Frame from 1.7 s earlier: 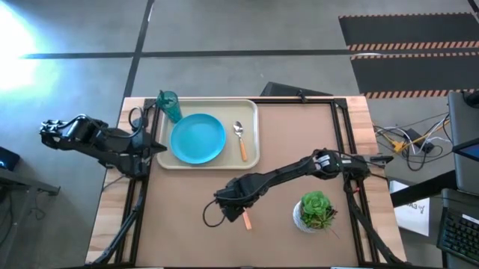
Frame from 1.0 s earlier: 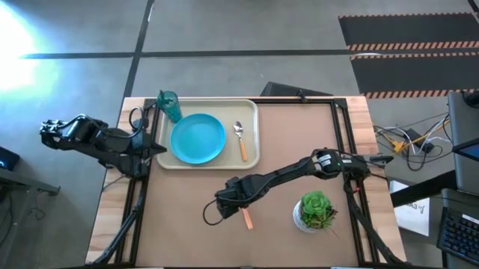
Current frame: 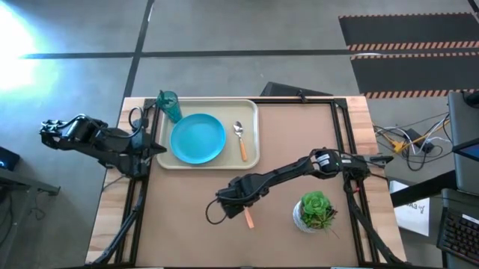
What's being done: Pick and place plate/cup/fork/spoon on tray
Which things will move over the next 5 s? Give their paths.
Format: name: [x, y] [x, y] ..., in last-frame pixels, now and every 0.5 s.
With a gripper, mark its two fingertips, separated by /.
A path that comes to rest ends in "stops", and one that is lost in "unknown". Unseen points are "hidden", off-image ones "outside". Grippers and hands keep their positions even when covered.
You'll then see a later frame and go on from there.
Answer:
fork with pink handle: [245, 208] [234, 198] [228, 174] [232, 146] [234, 145] [233, 146] [234, 144] [239, 142] stops
robot's right gripper: [240, 206]/[247, 201] [239, 204]/[240, 204] [218, 164]/[219, 164] [228, 143]/[228, 143] [231, 142]/[231, 142] [230, 144]/[230, 144] [233, 142]/[233, 142] [241, 142]/[241, 142] [239, 141]/[239, 141] [236, 139]/[236, 139] [234, 138]/[238, 138]

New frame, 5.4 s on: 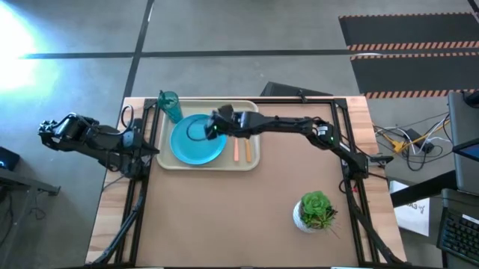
fork with pink handle: [237, 141] [237, 141] [237, 141] [236, 141] [236, 141] [235, 143] [231, 155] [230, 157] stops
spoon with orange handle: [247, 141] [247, 141] [247, 141] [247, 141] [246, 142] [246, 144] [242, 155] [241, 158] stops
beige tray: [209, 135] [209, 135] [209, 135] [209, 136] [208, 136] [207, 138] [202, 149] stops
blue plate: [198, 139] [198, 139] [198, 139] [197, 139] [197, 140] [196, 142] [192, 152] stops
translucent teal cup: [170, 107] [170, 107] [170, 107] [170, 107] [170, 107] [169, 110] [163, 119] [162, 121] [162, 121] [162, 121] [167, 121]
robot's right gripper: [221, 124]/[224, 123] [229, 97]/[229, 97] [232, 91]/[232, 91] [234, 96]/[234, 96] [235, 94]/[235, 94] [232, 102]/[233, 102] [227, 114]/[227, 114] [234, 107]/[234, 107] [247, 121]/[247, 121] [248, 133]/[248, 133] [248, 137]/[248, 137]

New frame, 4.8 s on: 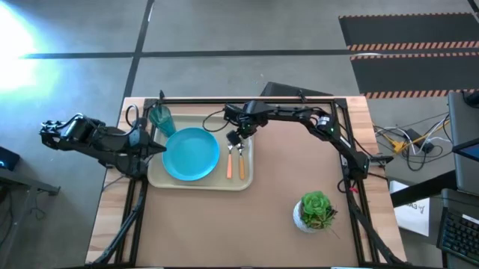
fork with pink handle: [230, 157] [238, 159] [241, 159] [242, 159] [242, 159] [249, 160] [252, 160] [254, 161] [255, 161] [256, 161] [259, 161]
spoon with orange handle: [241, 158] [249, 161] [253, 161] [254, 161] [254, 161] [260, 161] [263, 162] [266, 162] [267, 162] [268, 162] [271, 162]
beige tray: [201, 152] [210, 153] [214, 153] [215, 152] [215, 152] [220, 153] [223, 154] [225, 154] [226, 154] [228, 155] [230, 155]
blue plate: [191, 154] [199, 154] [203, 153] [204, 153] [204, 153] [210, 155] [213, 155] [215, 155] [216, 156] [217, 156] [220, 157]
translucent teal cup: [162, 121] [173, 120] [178, 119] [180, 119] [180, 119] [185, 120] [188, 121] [189, 121] [190, 122] stops
robot's right gripper: [244, 134]/[244, 134] [256, 141]/[256, 141] [268, 133]/[268, 133] [260, 145]/[260, 145] [260, 161]/[260, 161] [266, 166]/[266, 166] [276, 161]/[276, 161] [267, 167]/[267, 167] [269, 173]/[269, 173] [277, 174]/[277, 174] [286, 172]/[286, 172]

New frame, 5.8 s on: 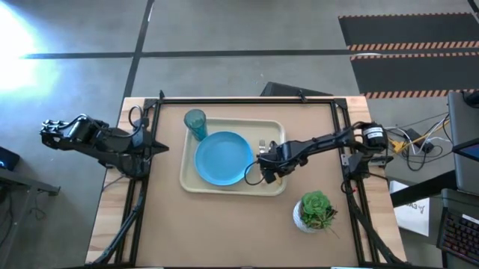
beige tray: [234, 156] [237, 157] [240, 158] stops
robot's right gripper: [281, 172]/[281, 172] [288, 175]/[288, 175] [281, 173]/[282, 173] [281, 171]/[281, 171] [284, 161]/[284, 161] [281, 159]/[281, 159] [278, 149]/[278, 149] [280, 145]/[281, 145] [282, 143]/[282, 143] [283, 141]/[283, 141] [276, 138]/[276, 138]

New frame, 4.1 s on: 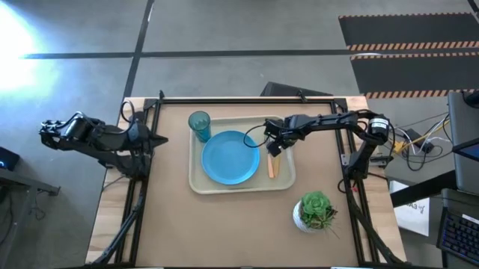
robot's right gripper: [283, 142]/[283, 142] [283, 141]/[283, 141] [276, 137]/[276, 137] [283, 141]/[283, 141] [278, 140]/[278, 140] [277, 140]/[277, 140] [273, 135]/[274, 135] [284, 149]/[284, 149] [283, 157]/[283, 157] [278, 154]/[278, 154] [274, 146]/[274, 146]

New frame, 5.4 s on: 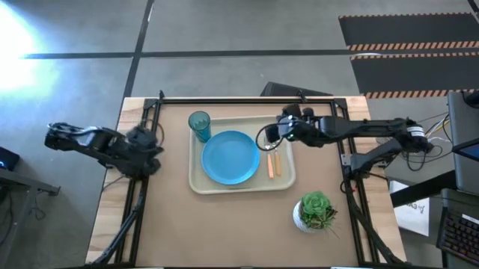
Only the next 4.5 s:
robot's left gripper: [162, 149]/[162, 149] [174, 164]/[174, 164] [184, 169]/[184, 169] [186, 168]/[186, 168] [190, 168]/[190, 168] [190, 167]/[190, 167] [186, 168]/[186, 168] [184, 168]/[184, 168] [183, 168]/[183, 168] [188, 169]/[188, 169]
robot's right gripper: [276, 118]/[276, 118] [275, 119]/[275, 119] [275, 120]/[275, 120] [275, 120]/[275, 120] [297, 129]/[297, 129] [294, 147]/[294, 147] [292, 149]/[292, 149] [291, 160]/[291, 160] [286, 165]/[286, 165] [290, 162]/[290, 162]

